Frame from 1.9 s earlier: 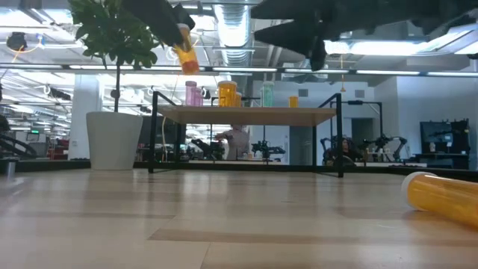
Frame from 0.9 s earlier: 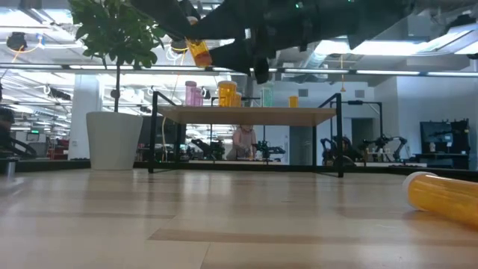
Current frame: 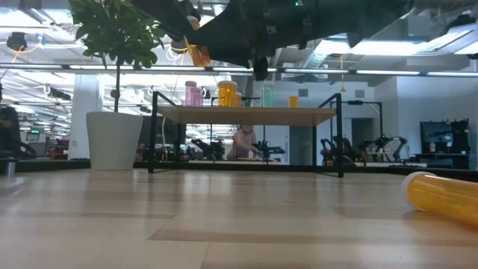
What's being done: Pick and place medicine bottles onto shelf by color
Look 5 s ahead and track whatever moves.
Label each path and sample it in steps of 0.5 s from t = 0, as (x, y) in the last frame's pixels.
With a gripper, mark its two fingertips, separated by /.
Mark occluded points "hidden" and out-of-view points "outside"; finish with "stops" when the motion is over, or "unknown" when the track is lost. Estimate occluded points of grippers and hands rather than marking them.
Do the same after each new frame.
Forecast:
amber medicine bottle with red pills: (196, 43) (197, 50) (253, 37) (296, 61) (296, 88) (295, 91) (293, 95) (292, 97) stops
robot's left gripper: (198, 41)/(191, 34) (193, 24)/(180, 12) outside outside outside outside outside outside outside stops
robot's right gripper: (191, 44)/(196, 53) (193, 50)/(198, 59) (244, 36)/(248, 43) (290, 59)/(296, 62) (290, 88)/(296, 91) (289, 93)/(295, 96) (288, 97)/(297, 100) (288, 96)/(296, 99) (282, 97)/(290, 98) stops

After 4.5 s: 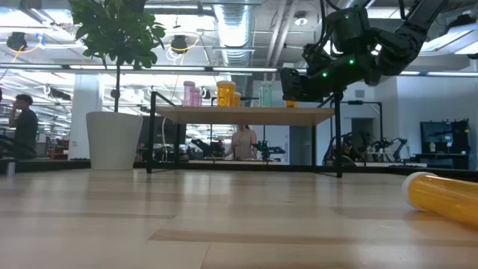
robot's right gripper: (283, 97)/(291, 98) (281, 97)/(293, 98) (282, 91)/(294, 93) (280, 85)/(292, 88) (280, 73)/(291, 77) (286, 23)/(293, 33) outside (350, 46)/(358, 70) (349, 83)/(365, 108) (332, 86)/(350, 108) (332, 86)/(352, 108)

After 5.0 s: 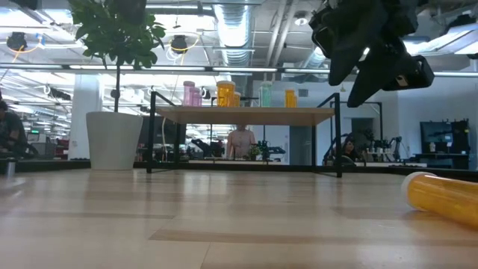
amber medicine bottle with white cap: (446, 199) (446, 199) (446, 199) (446, 199) (446, 199) (446, 199) (446, 199) (438, 208) (431, 212) (428, 213) (435, 214)
robot's right gripper: (332, 86)/(352, 108) (334, 83)/(355, 105) (332, 44)/(357, 71) (313, 53)/(340, 79) (360, 97)/(406, 115) (423, 139)/outside (388, 157)/(447, 177) (369, 195)/(432, 217) (367, 157)/(423, 182) (350, 116)/(397, 146) (363, 192)/(412, 197)

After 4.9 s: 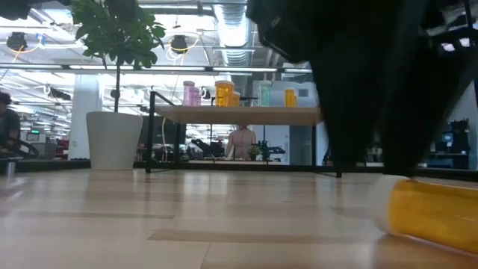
amber medicine bottle with white cap: (434, 214) (437, 216) (437, 216) (394, 157) (351, 98) (308, 39) (286, 53) (279, 65) (292, 75) (293, 91) (293, 93)
robot's right gripper: (350, 165)/(400, 179) (378, 200)/(422, 200) (365, 226)/(409, 226) (388, 241)/(418, 239) (285, 85)/(307, 96) (293, 24)/(308, 29) (253, 62)/(265, 67) (275, 51)/(283, 56) (284, 62)/(292, 65) (284, 79)/(291, 80) (284, 81)/(292, 83)

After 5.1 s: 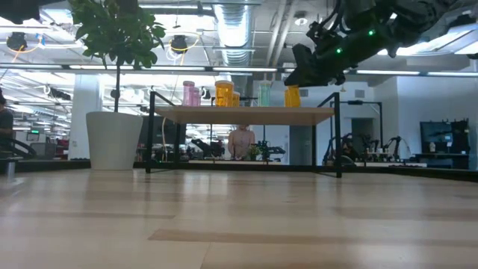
robot's left gripper: outside outside outside outside (158, 9)/outside (134, 25)/(134, 25) (126, 33)/(126, 33) (129, 69)/(129, 69) stops
robot's right gripper: (285, 83)/(292, 84) (285, 85)/(294, 87) (281, 77)/(293, 80) (277, 28)/(281, 36) (327, 23)/(327, 23) (349, 23)/(349, 23) (373, 48)/(372, 48) (371, 77)/(371, 77) stops

